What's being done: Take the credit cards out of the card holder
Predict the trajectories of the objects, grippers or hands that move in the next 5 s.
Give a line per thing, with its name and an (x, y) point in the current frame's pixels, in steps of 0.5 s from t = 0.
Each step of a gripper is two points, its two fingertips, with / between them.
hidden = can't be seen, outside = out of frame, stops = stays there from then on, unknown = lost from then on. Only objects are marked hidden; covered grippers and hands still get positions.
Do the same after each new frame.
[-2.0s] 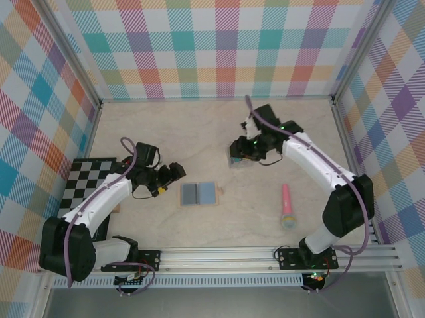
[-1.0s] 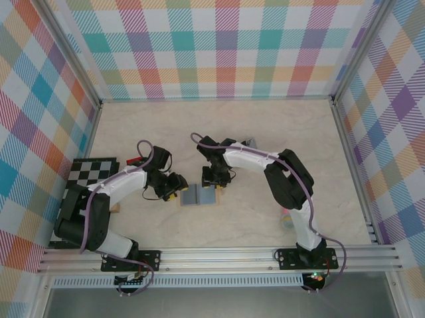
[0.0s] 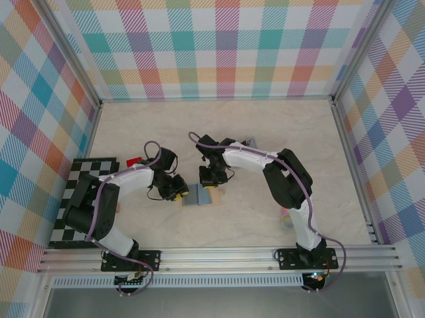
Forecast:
black credit card: (191, 194) (191, 194) (191, 194) (191, 194) (190, 195) (189, 195) (194, 194) (202, 192) stops
robot's left gripper: (183, 196)/(187, 194) (181, 195)/(186, 192) (183, 196)/(188, 193) (186, 195)/(191, 192) (191, 191)/(191, 191) (188, 192)/(189, 191) (194, 188)/(199, 184) (196, 186)/(201, 182) (192, 192)/(196, 188) stops
robot's right gripper: (206, 187)/(206, 187) (209, 187)/(209, 187) (209, 187)/(209, 187) (209, 187)/(209, 187) (208, 188)/(209, 188) (206, 182)/(210, 182) (213, 176)/(217, 177) (212, 175)/(216, 176) (205, 183)/(208, 183) (207, 188)/(210, 188) (206, 190)/(209, 190)

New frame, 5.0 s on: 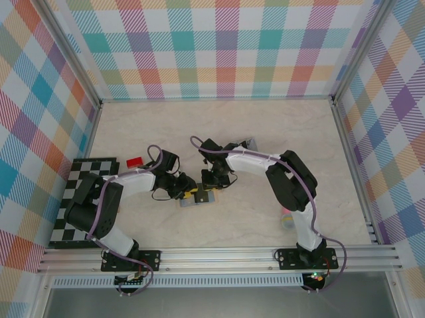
black credit card: (201, 192) (201, 192) (200, 192) (189, 190) (188, 178) (194, 164) (207, 159) (221, 157) (235, 155) (244, 150) (244, 150)
robot's left gripper: (193, 193)/(197, 190) (194, 192)/(196, 191) (194, 191)/(194, 191) (187, 192)/(187, 192) (180, 174)/(180, 174) (188, 162)/(188, 162) (189, 159)/(189, 159) (182, 171)/(190, 163) (159, 182)/(179, 175) (152, 185)/(174, 180) (156, 185)/(176, 176)
robot's right gripper: (206, 190)/(209, 190) (206, 190)/(209, 190) (207, 190)/(210, 190) (207, 189)/(210, 189) (198, 174)/(207, 174) (196, 158)/(208, 166) (200, 156)/(203, 160) (206, 161)/(206, 161) (235, 154)/(235, 154) (251, 143)/(251, 143) (245, 140)/(245, 140)

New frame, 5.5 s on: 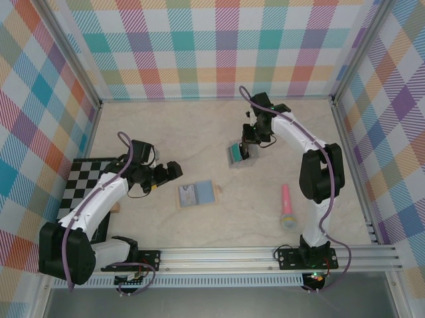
tan card holder with blue sleeves: (198, 194) (198, 194) (198, 194) (198, 194) (198, 194) (199, 194) (207, 191) stops
white patterned credit card: (187, 195) (187, 195) (187, 195) (187, 195) (187, 195) (189, 195) (197, 193) stops
robot's left gripper: (159, 184)/(179, 174) (161, 185)/(181, 176) (163, 189)/(181, 179) (177, 198)/(190, 191) (178, 198)/(185, 194) (183, 197)/(187, 194) (186, 195)/(189, 193) (190, 195)/(192, 194) stops
robot's right gripper: (247, 142)/(247, 142) (245, 143)/(249, 143) (244, 150)/(251, 151) (213, 188)/(220, 187) (200, 185)/(206, 184) (207, 188)/(212, 187) (214, 185)/(219, 184) (216, 184)/(223, 184) (217, 185)/(222, 185) (215, 185)/(216, 185) (216, 184)/(220, 183)

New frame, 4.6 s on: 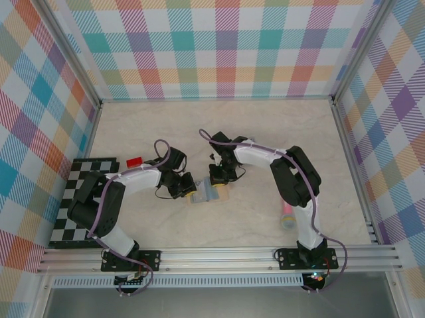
robot's right gripper: (213, 185)/(214, 185) (216, 181)/(221, 181) (204, 187)/(208, 187) (203, 187)/(206, 187) (203, 189)/(206, 188) (204, 189)/(205, 189) (205, 189)/(205, 189) (203, 190)/(207, 190) (203, 191)/(205, 191) (205, 190)/(205, 190) (209, 190)/(209, 190)

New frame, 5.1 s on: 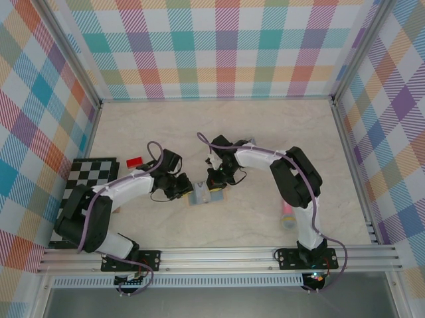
white patterned credit card: (203, 193) (203, 193) (203, 192) (207, 188) (211, 171) (208, 165) (207, 162) (207, 159) (212, 154) (232, 148) (252, 145)
robot's left gripper: (189, 192)/(191, 191) (194, 195)/(195, 195) (194, 195)/(194, 195) (192, 196)/(196, 194) (188, 188)/(199, 178) (201, 169)/(206, 159) (206, 157)/(206, 157) (206, 155)/(206, 155) (197, 164)/(203, 155) (175, 185)/(192, 172) (170, 188)/(189, 176)
robot's right gripper: (210, 190)/(210, 190) (208, 191)/(211, 191) (207, 192)/(208, 192) (212, 186)/(212, 186) (217, 169)/(217, 169) (215, 164)/(215, 164) (214, 159)/(214, 159) (211, 156)/(212, 158) (214, 153)/(214, 153) (242, 146)/(242, 146) (259, 141)/(259, 141)

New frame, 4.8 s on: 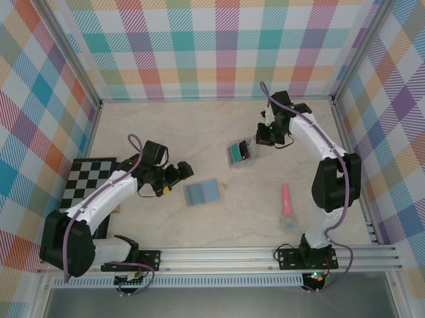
robot's left gripper: (171, 188)/(190, 175) (169, 189)/(189, 178) (169, 189)/(189, 178) (169, 189)/(188, 178) (170, 192)/(188, 180) (176, 200)/(189, 188) (185, 199)/(193, 192) (186, 197)/(194, 191) (186, 198)/(195, 191) (186, 197)/(193, 192) (185, 195)/(191, 192)
robot's right gripper: (258, 143)/(258, 143) (258, 140)/(258, 140) (255, 143)/(258, 143) (255, 141)/(263, 143) (227, 169)/(238, 170) (205, 184)/(216, 183) (211, 189)/(221, 188) stops

